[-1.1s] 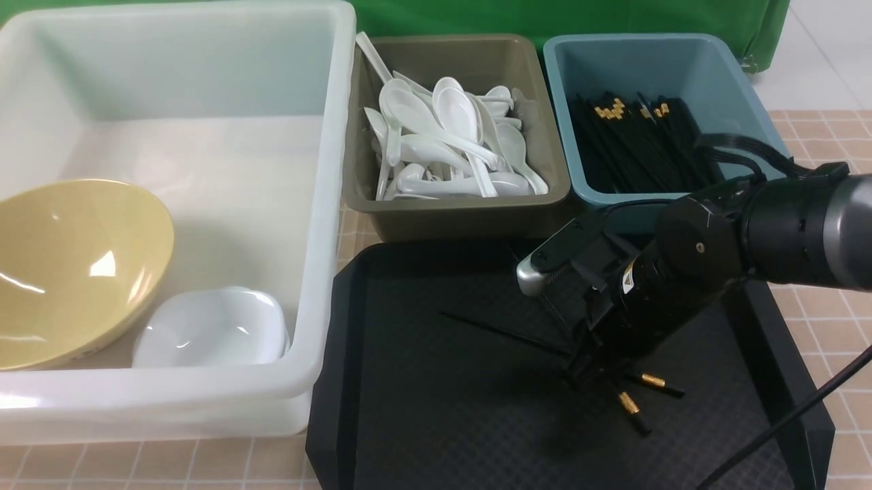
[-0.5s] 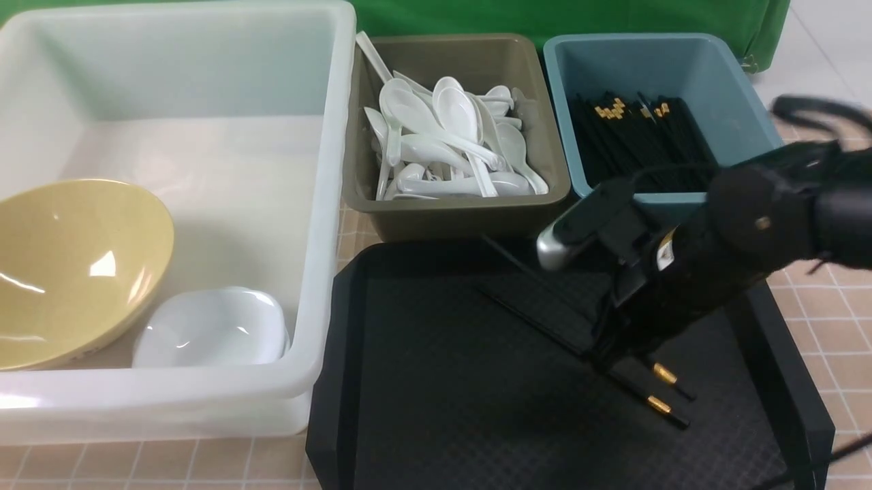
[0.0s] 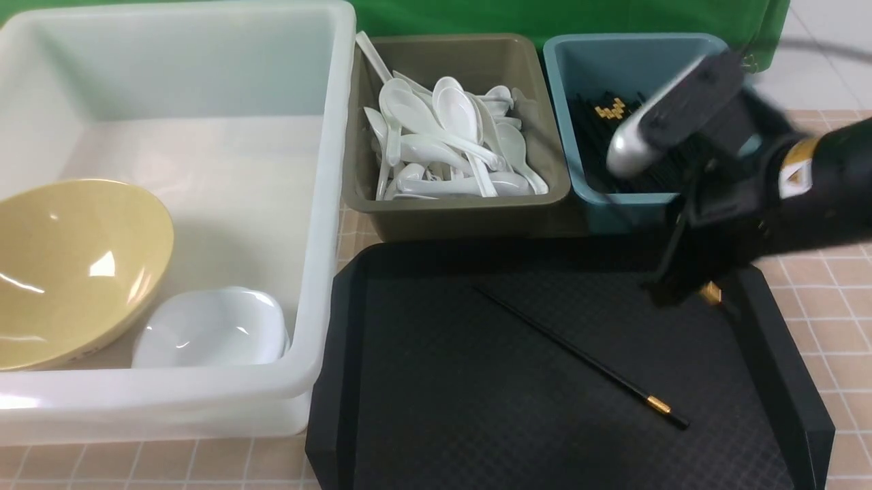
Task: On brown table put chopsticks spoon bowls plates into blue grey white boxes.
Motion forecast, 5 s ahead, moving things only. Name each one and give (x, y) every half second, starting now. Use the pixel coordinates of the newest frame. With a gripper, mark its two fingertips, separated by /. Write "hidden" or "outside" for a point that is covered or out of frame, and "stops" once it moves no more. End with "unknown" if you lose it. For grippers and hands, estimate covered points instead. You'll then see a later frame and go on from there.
black chopstick with gold band: (628, 218) (651, 179) (673, 140) stops
black chopstick with gold band: (582, 357) (582, 357) (582, 357) (582, 357) (618, 227) (655, 97) (664, 90) (665, 115) (667, 139) stops
robot's right gripper: (639, 246)/(647, 239) (649, 69)/(659, 66) (629, 144)/(665, 129) (620, 361)/(648, 332) (611, 390)/(617, 384) (629, 139)/(637, 132) (636, 123)/(653, 117) outside outside outside outside

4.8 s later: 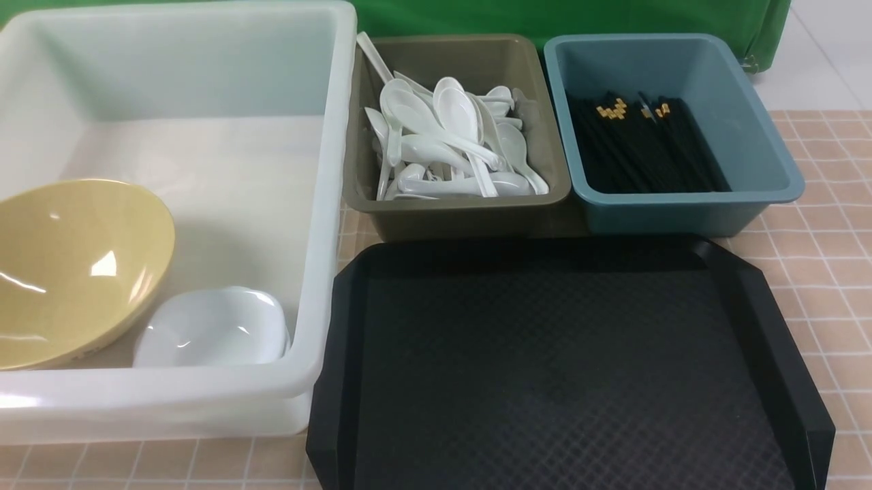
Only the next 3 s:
robot's left gripper: outside outside outside (2, 364)/(3, 364) (68, 443)/(68, 443) (75, 444)/(75, 444) (75, 444)/(75, 444)

